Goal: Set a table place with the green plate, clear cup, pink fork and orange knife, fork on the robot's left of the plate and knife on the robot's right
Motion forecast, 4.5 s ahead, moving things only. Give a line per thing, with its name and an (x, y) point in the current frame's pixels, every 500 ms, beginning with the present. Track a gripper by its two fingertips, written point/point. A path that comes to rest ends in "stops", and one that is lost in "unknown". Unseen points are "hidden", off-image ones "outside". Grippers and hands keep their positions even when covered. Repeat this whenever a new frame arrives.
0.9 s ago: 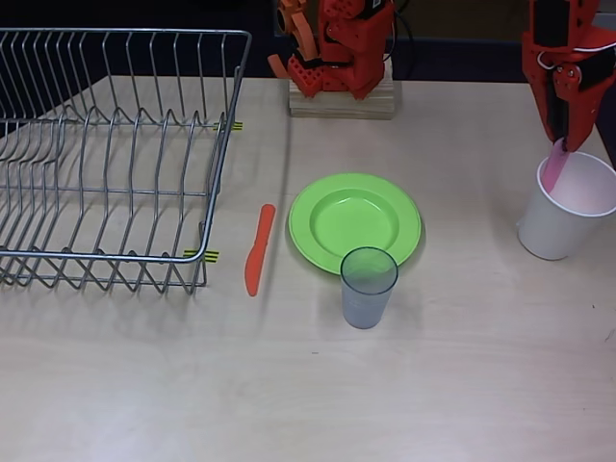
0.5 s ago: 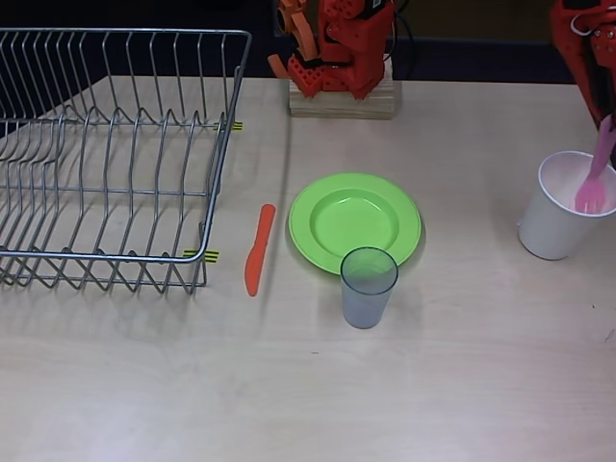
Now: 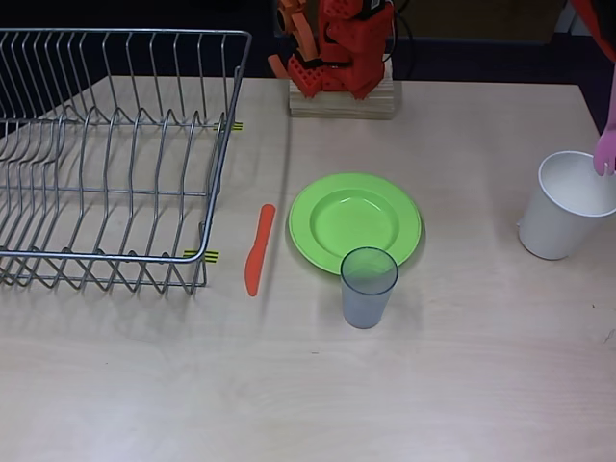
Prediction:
pink plastic fork: (610, 133) (509, 233) (482, 242) (455, 251) (448, 261) stops
gripper: outside (525, 176)/(525, 176) (456, 217)/(456, 217) (438, 211)/(438, 211) (444, 199)/(446, 204) (445, 194)/(449, 200) (404, 175)/(404, 175) (337, 176)/(337, 176) (330, 168)/(330, 168) (327, 161)/(327, 161)

